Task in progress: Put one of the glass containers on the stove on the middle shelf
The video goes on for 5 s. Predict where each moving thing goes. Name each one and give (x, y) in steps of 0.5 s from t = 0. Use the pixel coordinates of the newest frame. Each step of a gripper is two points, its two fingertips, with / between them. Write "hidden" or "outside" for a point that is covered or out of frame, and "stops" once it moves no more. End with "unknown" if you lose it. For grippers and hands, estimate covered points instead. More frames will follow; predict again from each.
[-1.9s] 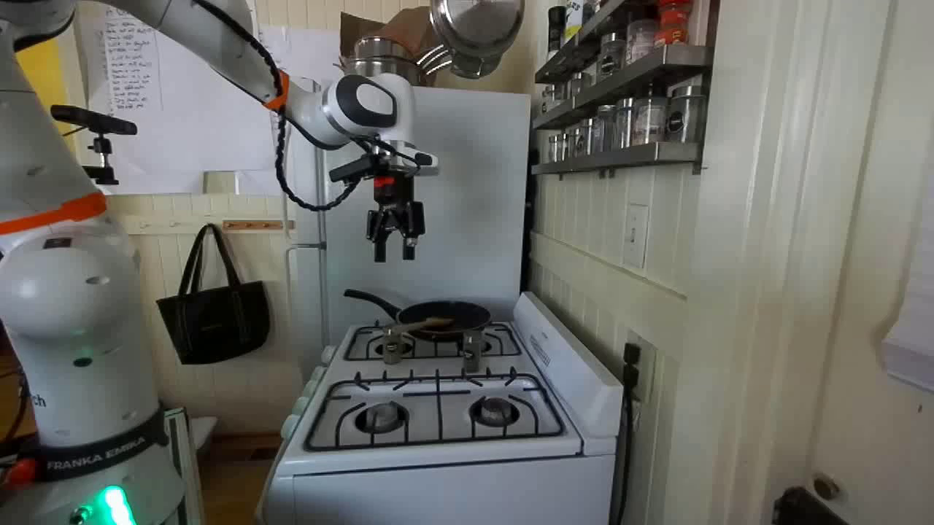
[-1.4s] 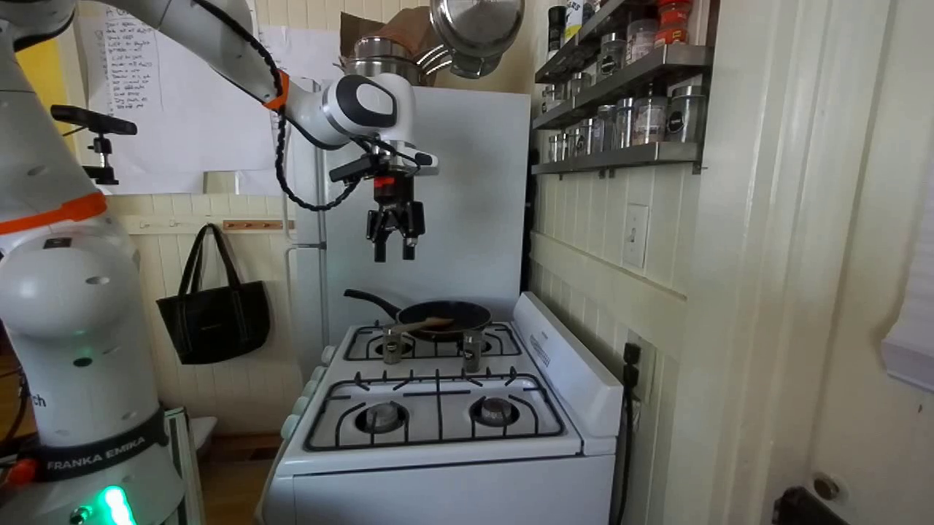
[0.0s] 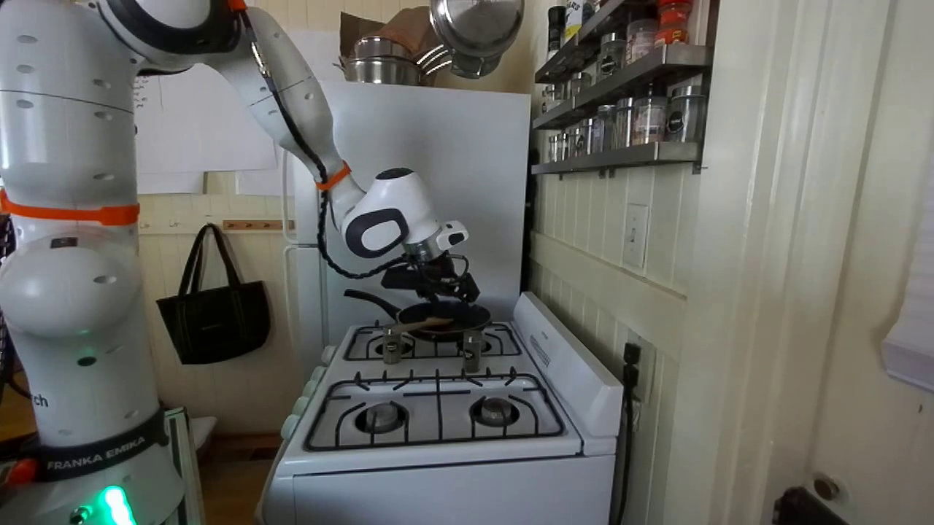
gripper: (470, 312)/(439, 310) (467, 313)/(436, 311) (466, 309)/(434, 308) (478, 316)/(446, 314) (484, 333)/(451, 330) (484, 345)/(451, 340) (482, 351)/(450, 344) (483, 354)/(451, 347) (483, 357)/(451, 349) (480, 358)/(460, 354) (481, 358)/(462, 355)

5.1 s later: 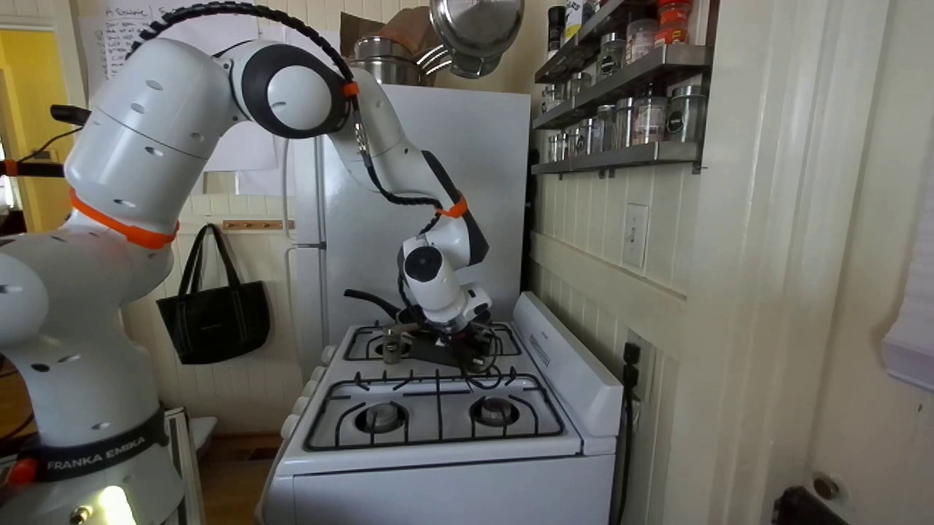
glass spice jar with metal lid: (473, 351) (473, 351) (473, 351) (473, 351) (473, 351) (473, 340) (470, 289) (485, 216) (491, 164) (500, 135) (510, 110)
gripper: (481, 358)/(461, 355) (484, 360)/(452, 354) (483, 362)/(457, 357) (488, 359)/(468, 355) (483, 359)/(467, 356) (480, 346)/(464, 342) (479, 300)/(468, 296) (496, 229)/(488, 228) (503, 168)/(495, 169) (512, 162)/(503, 165) (529, 109)/(518, 117)

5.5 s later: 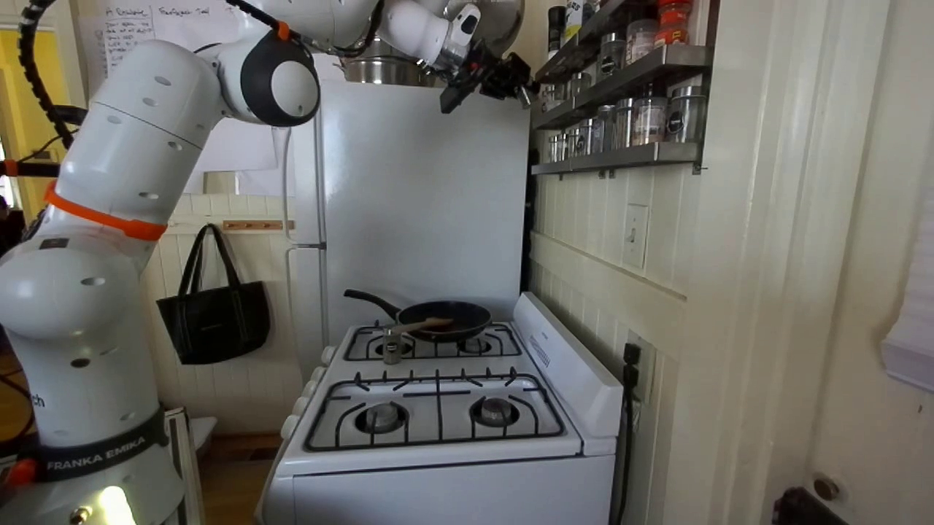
glass spice jar with metal lid: (520, 86) (534, 81) (549, 76) (555, 77) (560, 79) (565, 80) (573, 81) (577, 84) stops
gripper: (539, 89)/(528, 98) (551, 80)/(540, 90) (562, 72)/(551, 83) (570, 72)/(559, 84) (572, 76)/(561, 87) (578, 77)/(566, 87) (585, 82)/(573, 92) (587, 88)/(574, 98) (589, 83)/(565, 101) stops

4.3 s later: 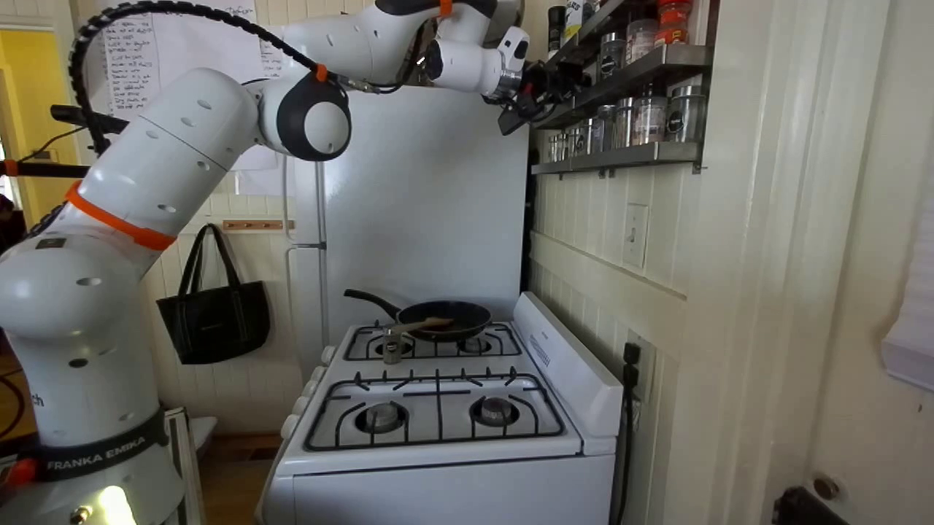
gripper: (589, 82)/(564, 100) (587, 84)/(563, 101) (585, 85)/(560, 100) (573, 92)/(549, 106) (558, 96)/(536, 110) (543, 95)/(523, 107) (541, 99)/(533, 103) (539, 99)/(538, 100) (544, 103)/(544, 103) (555, 101)/(555, 102) (562, 94)/(561, 94)

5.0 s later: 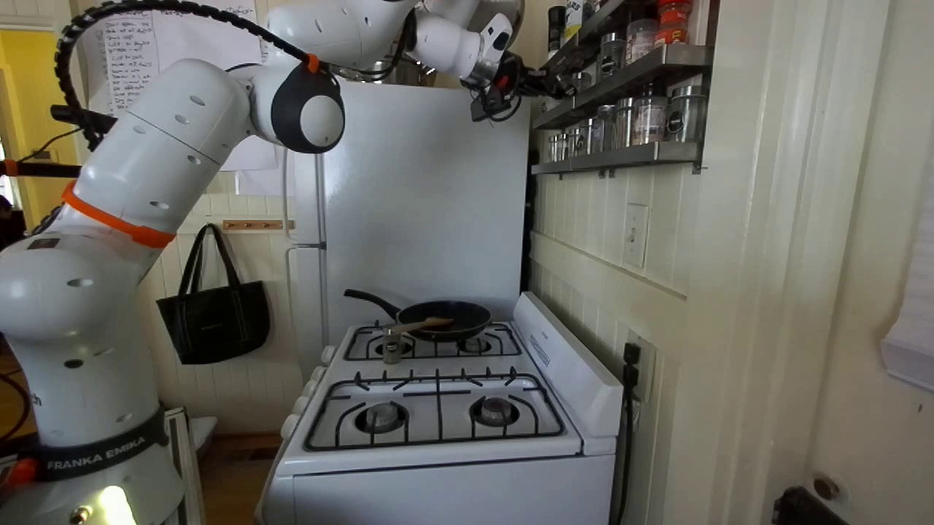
gripper: (562, 94)/(561, 94) (561, 91)/(561, 91) (559, 90)/(559, 90) (558, 90)/(558, 90) (557, 91)/(556, 91) (547, 99)/(546, 99) (542, 102)/(542, 102) (526, 109)/(525, 109) (517, 107)/(516, 107) (529, 95)/(523, 105) (533, 70)/(522, 102)

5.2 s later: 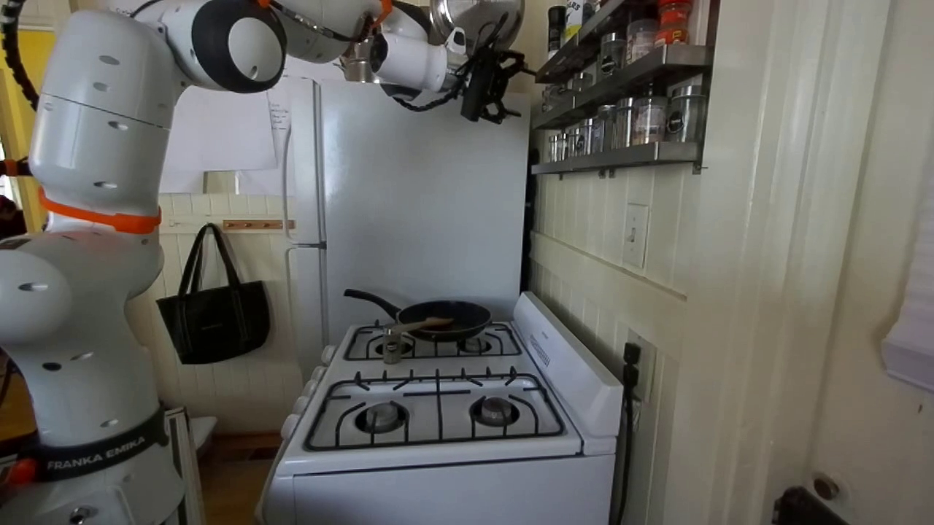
gripper: (533, 75)/(520, 113) (535, 77)/(523, 115) (542, 88)/(527, 124) (542, 87)/(528, 123) (547, 80)/(536, 116) (552, 78)/(543, 111) (556, 79)/(547, 110) (558, 82)/(551, 110) (557, 87)/(552, 108) (562, 71)/(557, 93) (568, 63)/(563, 86)

